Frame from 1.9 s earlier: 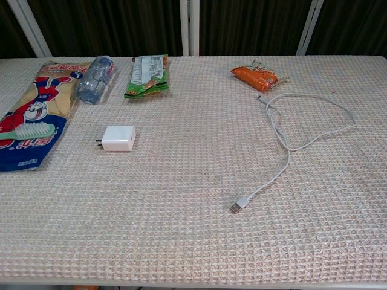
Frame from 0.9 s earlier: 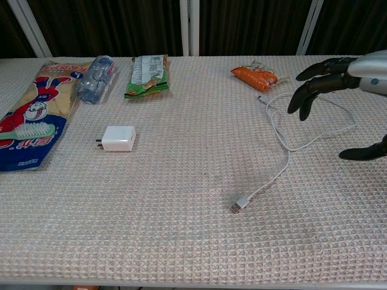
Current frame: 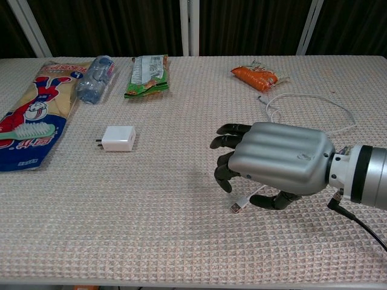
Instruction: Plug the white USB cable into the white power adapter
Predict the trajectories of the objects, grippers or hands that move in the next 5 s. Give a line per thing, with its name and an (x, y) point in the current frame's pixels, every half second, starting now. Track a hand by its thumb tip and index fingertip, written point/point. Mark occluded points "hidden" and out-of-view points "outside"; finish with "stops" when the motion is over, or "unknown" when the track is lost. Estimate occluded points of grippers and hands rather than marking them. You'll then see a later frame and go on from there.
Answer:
white USB cable: (293, 139) (293, 139) (293, 139) (293, 138) (294, 133) (298, 122) (309, 110) (320, 102) (323, 100) stops
left robot hand: outside outside outside outside outside outside (28, 131)/(62, 89) (79, 141)/(108, 104) (103, 150)/(127, 120) (110, 152)/(130, 126) (113, 149)/(131, 126)
right robot hand: (251, 199)/(229, 192) (252, 203)/(233, 196) (249, 206)/(232, 199) (248, 203)/(234, 198) (249, 189)/(237, 185) (262, 157)/(252, 151) (297, 106)/(288, 97) (332, 69)/(323, 59) (345, 63)/(337, 53) (352, 64)/(343, 54) (353, 67)/(344, 57)

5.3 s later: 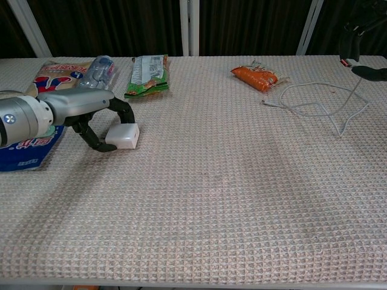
white USB cable: (325, 101) (319, 101) (304, 98) (288, 95) (283, 93) (282, 93) stops
white power adapter: (122, 136) (115, 115) (108, 83) (119, 63) (132, 60) (140, 56) (145, 55) (147, 55) (146, 55) (147, 56) (150, 57)
left robot hand: (115, 147)/(132, 125) (111, 129)/(125, 103) (105, 97)/(117, 70) (117, 77)/(125, 48) (130, 73)/(137, 45) (139, 70)/(145, 42) (144, 69)/(150, 41) (146, 68)/(152, 40) (145, 68)/(151, 40) (145, 70)/(153, 41) (149, 71)/(156, 43)
right robot hand: (353, 69)/(344, 59) (322, 69)/(313, 59) (236, 82)/(229, 73) (193, 70)/(189, 60) (183, 62)/(180, 52) (178, 63)/(177, 53) (175, 63)/(174, 53) (172, 63)/(172, 53) (170, 62)/(171, 53) stops

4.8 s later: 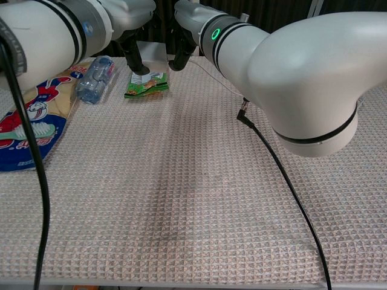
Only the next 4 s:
white USB cable: (280, 92) (280, 92) (281, 92) (281, 93) (281, 93) (281, 93) (279, 95) (273, 105) (273, 107)
white power adapter: (150, 57) (151, 57) (152, 56) (151, 56) (151, 56) (151, 56) (146, 63) (133, 106) (133, 120)
left robot hand: (149, 71)/(156, 42) (151, 71)/(157, 43) (152, 70)/(158, 41) (151, 69)/(157, 41) (151, 70)/(156, 42) (151, 70)/(156, 42) (146, 76)/(150, 48) (124, 111)/(134, 84) (38, 80)/(48, 37)
right robot hand: (169, 63)/(171, 53) (169, 63)/(171, 53) (170, 64)/(173, 52) (175, 61)/(178, 52) (175, 62)/(177, 53) (174, 63)/(177, 53) (193, 71)/(192, 25) (265, 66)/(264, 26) outside

